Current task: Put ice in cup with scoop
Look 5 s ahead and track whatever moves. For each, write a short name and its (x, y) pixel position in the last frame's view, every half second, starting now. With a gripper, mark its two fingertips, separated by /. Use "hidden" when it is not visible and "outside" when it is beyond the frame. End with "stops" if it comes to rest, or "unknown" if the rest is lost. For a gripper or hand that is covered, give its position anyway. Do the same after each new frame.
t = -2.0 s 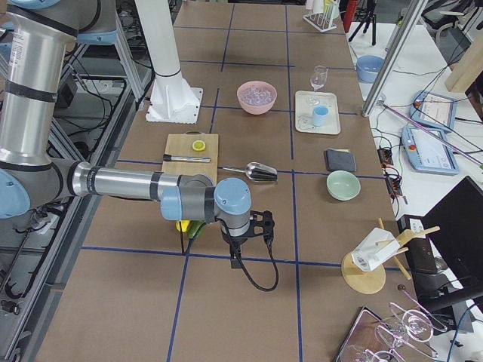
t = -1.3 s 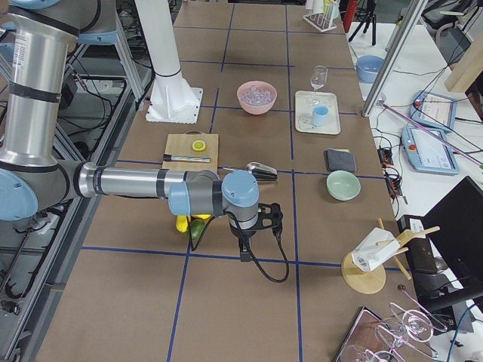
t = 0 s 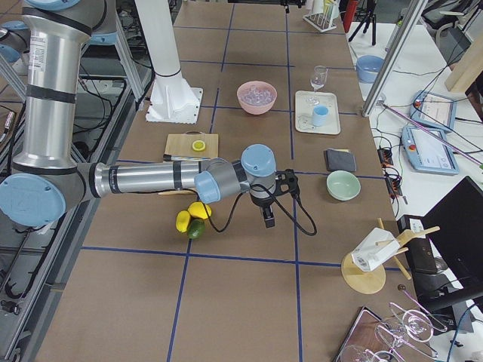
metal ice scoop: hidden hidden hidden (257, 172) (257, 172) (257, 172) (257, 172) (257, 171) (259, 166) (257, 147) (254, 128)
robot's left gripper: (299, 8)/(288, 13) (284, 40)/(269, 42) (271, 69)/(255, 69) (264, 85)/(249, 86) stops
robot's right gripper: (262, 200)/(269, 223) (261, 191)/(268, 213) (256, 186)/(261, 208) (250, 173)/(252, 195) (244, 163)/(243, 182) (237, 161)/(235, 176) (234, 161)/(233, 174) (231, 168)/(231, 173) (233, 166)/(233, 170) (236, 157)/(238, 160) (236, 142)/(240, 144)

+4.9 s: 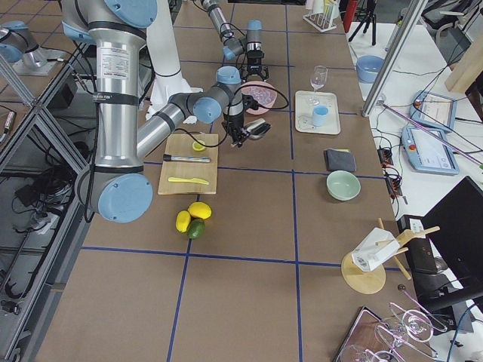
metal ice scoop: (255, 130) (250, 107) (246, 96) (245, 95) (246, 95) (246, 96) (247, 96) (248, 96) (250, 97) (252, 98) (254, 97)
robot's right gripper: (236, 144)/(240, 146) (231, 117)/(235, 119) (228, 100)/(232, 101) (231, 94)/(235, 96) (231, 92)/(235, 94) (232, 92)/(236, 93) (233, 93)/(236, 94) (234, 96)/(238, 97) (236, 100)/(240, 101) (234, 104)/(237, 105) (236, 107)/(239, 108)

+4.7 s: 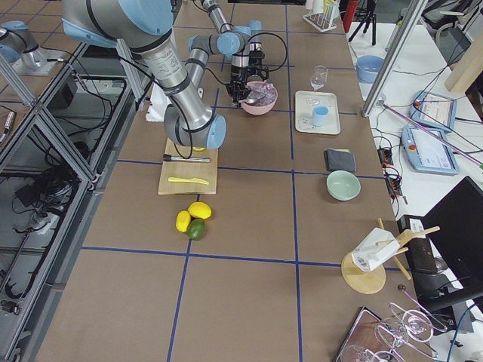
metal ice scoop: (253, 98) (254, 96) (256, 94) (257, 91) (259, 89) (275, 96) (292, 104) (305, 110) (306, 108) stops
robot's right gripper: (235, 106)/(238, 107) (236, 108)/(239, 109) (237, 108)/(241, 109) (238, 105)/(241, 107) (241, 101)/(244, 103) (260, 108)/(263, 110) (280, 115)/(282, 118) (285, 113)/(288, 115) (288, 109)/(291, 111) (289, 107)/(293, 109) (290, 105)/(294, 107)

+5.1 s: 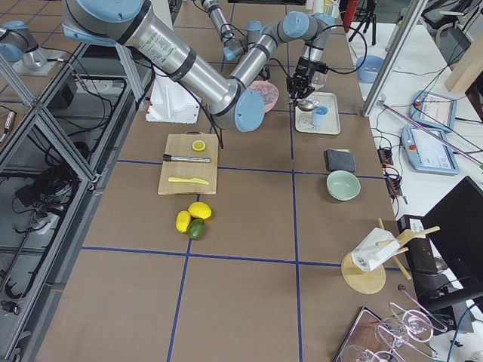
metal ice scoop: (306, 104) (303, 109) (299, 114) (295, 119) (280, 140) (263, 163) (258, 168) (255, 172) stops
robot's left gripper: (265, 88)/(249, 88) (265, 88)/(249, 88) (265, 88)/(249, 88) (265, 88)/(249, 88) (265, 88)/(249, 88) (266, 88)/(250, 89) (266, 88)/(250, 89) (266, 88)/(251, 89) (270, 85)/(254, 86) (289, 71)/(274, 74) (312, 32)/(298, 38)
robot's right gripper: (290, 105)/(294, 107) (293, 99)/(296, 102) (289, 99)/(290, 103) (268, 112)/(268, 115) (250, 138)/(249, 142) (234, 161)/(233, 165) (228, 168)/(228, 172) (232, 161)/(231, 172) (243, 154)/(243, 170) (257, 163)/(261, 181) (258, 188)/(266, 209)

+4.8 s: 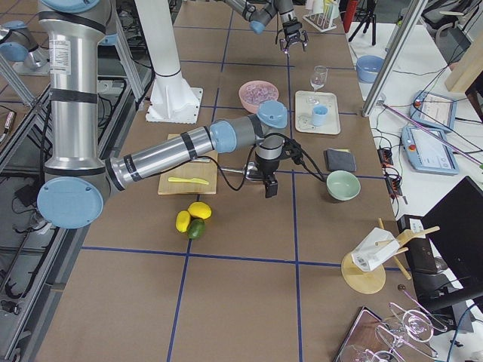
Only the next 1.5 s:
robot's left gripper: (304, 51)/(290, 57) (312, 3)/(301, 11) outside/(281, 0) outside
robot's right gripper: (260, 177)/(268, 196) (246, 207)/(251, 232) (232, 228)/(231, 255) (232, 228)/(231, 255)

